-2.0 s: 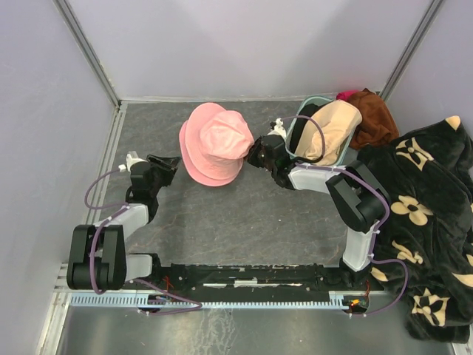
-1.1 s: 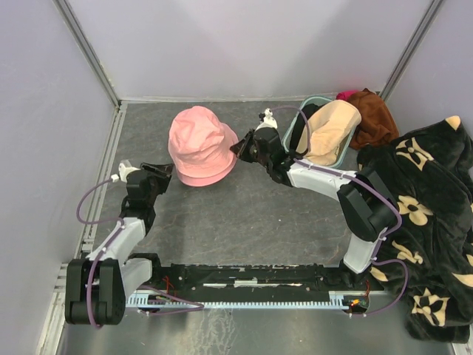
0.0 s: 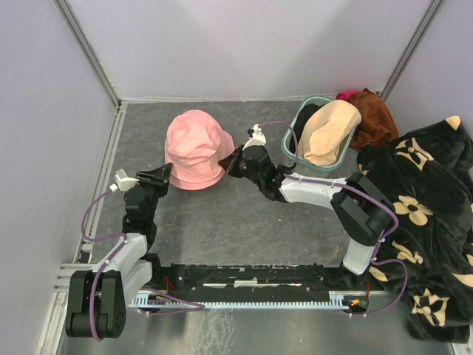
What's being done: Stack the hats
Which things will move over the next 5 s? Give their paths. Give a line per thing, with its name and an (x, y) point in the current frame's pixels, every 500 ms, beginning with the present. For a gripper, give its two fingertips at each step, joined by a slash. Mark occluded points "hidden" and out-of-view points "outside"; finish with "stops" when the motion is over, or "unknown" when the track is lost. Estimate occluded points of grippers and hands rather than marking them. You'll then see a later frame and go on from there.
robot's left gripper: (169, 169)/(170, 163) (168, 166)/(168, 166) (168, 167)/(168, 167) (168, 164)/(168, 164) (166, 160)/(166, 160) (167, 157)/(167, 157) (168, 157)/(168, 157) (167, 156)/(167, 156) (168, 156)/(168, 156) (166, 159)/(168, 155) (162, 162)/(165, 153)
robot's right gripper: (220, 163)/(220, 163) (218, 166)/(220, 167) (230, 149)/(237, 151) (229, 136)/(236, 139) (223, 130)/(230, 134) (221, 130)/(226, 133) (222, 130)/(222, 130) (223, 133)/(223, 133) (221, 134)/(221, 134) (221, 136)/(223, 137) (225, 136)/(233, 138)

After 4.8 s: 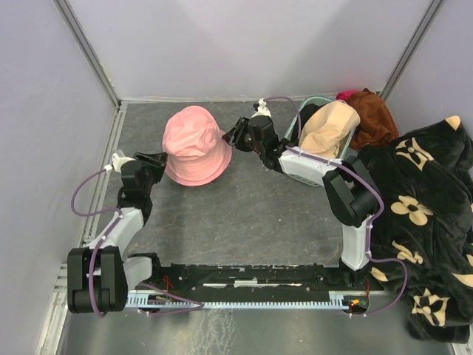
peach bucket hat: (329, 132) (329, 132) (329, 132) (329, 132) (329, 132) (329, 132) (329, 132) (329, 133) (329, 134) (329, 129) (329, 119)
robot's left gripper: (162, 161)/(165, 153) (152, 157)/(156, 148) (188, 114)/(197, 111) (300, 129)/(314, 136) (302, 140)/(314, 148) (306, 147)/(308, 149) (302, 149)/(308, 153) (301, 147)/(311, 156) (305, 147)/(315, 156) (310, 149)/(310, 149) (320, 116)/(320, 116)
robot's right gripper: (224, 137)/(231, 139) (233, 128)/(243, 130) (276, 108)/(294, 111) (356, 118)/(377, 133) (361, 130)/(377, 147) (359, 127)/(373, 144) stops

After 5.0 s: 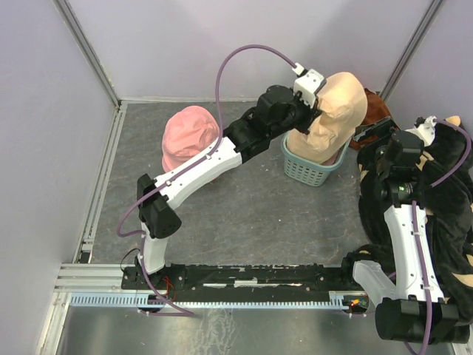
peach bucket hat: (329, 118) (316, 100) (245, 75) (182, 100) (184, 112) (194, 122) (193, 130) (192, 133) stops
robot's left gripper: (321, 112)/(321, 112) (315, 93)/(315, 93) (228, 67)/(228, 67) (193, 95)/(193, 95) (187, 98)/(187, 98) (183, 100)/(183, 100) (176, 105)/(176, 105) (173, 111)/(173, 111) (175, 113)/(175, 113) (177, 117)/(177, 117) (166, 122)/(177, 118)
robot's right gripper: (360, 127)/(374, 144) (362, 127)/(376, 143) (358, 122)/(371, 138) (312, 117)/(329, 128) (277, 126)/(295, 133) (260, 124)/(278, 130) (238, 116)/(253, 120) (222, 116)/(235, 120) (217, 116)/(225, 121) (215, 118)/(220, 121) (218, 121)/(218, 121)

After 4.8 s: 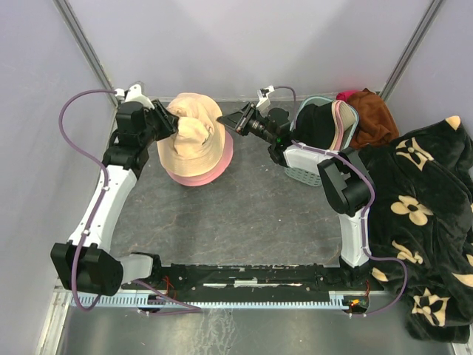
peach bucket hat: (191, 135) (189, 136) (189, 138) (189, 139) (189, 139) (190, 138) (190, 142) (191, 147) (193, 149) (195, 149) (197, 148)
robot's left gripper: (171, 121)/(178, 118) (148, 133)/(163, 124) (136, 156)/(149, 140) (151, 151)/(157, 136) (157, 151)/(159, 137) (159, 146)/(159, 142) (157, 151)/(157, 151) (157, 160)/(157, 160) (159, 163)/(159, 163) (160, 162)/(160, 162) (163, 161)/(163, 161)
robot's right gripper: (218, 120)/(218, 120) (217, 122)/(218, 122) (217, 125)/(217, 125) (217, 125)/(217, 125) (217, 126)/(217, 126) (216, 126)/(216, 126) (217, 128)/(217, 128) (220, 131)/(220, 131) (222, 132)/(222, 132) (226, 132)/(226, 132) (228, 130)/(228, 130)

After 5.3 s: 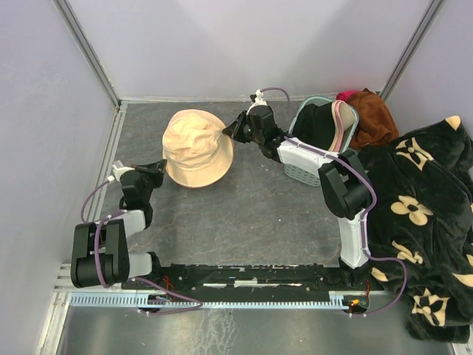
robot's left gripper: (164, 161)/(164, 161) (166, 161)/(166, 161) (165, 166)/(165, 164) (156, 171)/(159, 162) (138, 144)/(144, 135) (236, 100)/(250, 99) (290, 116)/(303, 118) (287, 115)/(299, 116) stops
robot's right gripper: (227, 131)/(227, 131) (227, 132)/(227, 132) (234, 140)/(237, 141) (244, 147)/(252, 149) (252, 117)/(265, 118) (314, 102)/(334, 108) (344, 120)/(363, 130) (335, 116)/(351, 125) (337, 111)/(351, 121) (337, 109)/(349, 117) (332, 108)/(342, 115)

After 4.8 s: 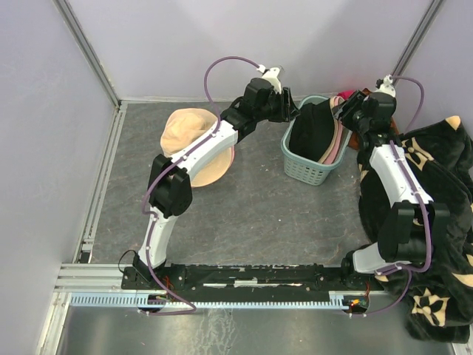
teal plastic basket: (317, 141) (315, 140) (313, 138) (309, 135) (301, 132) (295, 132) (292, 133) (291, 133) (291, 133) (290, 133) (280, 136)
black hat with beige brim: (313, 131) (311, 130) (310, 129) (304, 125) (296, 122) (290, 123) (287, 124) (285, 125) stops
dusty pink and tan hat: (336, 130) (334, 129) (333, 127) (326, 124) (317, 120) (311, 121) (308, 123) (307, 125) (307, 125) (306, 126) (301, 125)
robot's left gripper: (289, 112)/(300, 113) (290, 113)/(300, 114) (288, 114)/(298, 115) (288, 114)/(297, 115) (285, 115)/(294, 115) (276, 119)/(286, 118) (275, 116)/(289, 116) (282, 114)/(289, 113) (283, 119)/(283, 119) (280, 121)/(280, 121) (278, 111)/(278, 111)
robot's right gripper: (334, 109)/(344, 115) (328, 109)/(337, 115) (329, 109)/(341, 113) (319, 107)/(329, 109) (312, 107)/(312, 107) (307, 111)/(307, 111) (302, 114)/(302, 114) (302, 117)/(302, 117) (302, 117)/(302, 117) (302, 118)/(302, 118) (305, 116)/(305, 116)

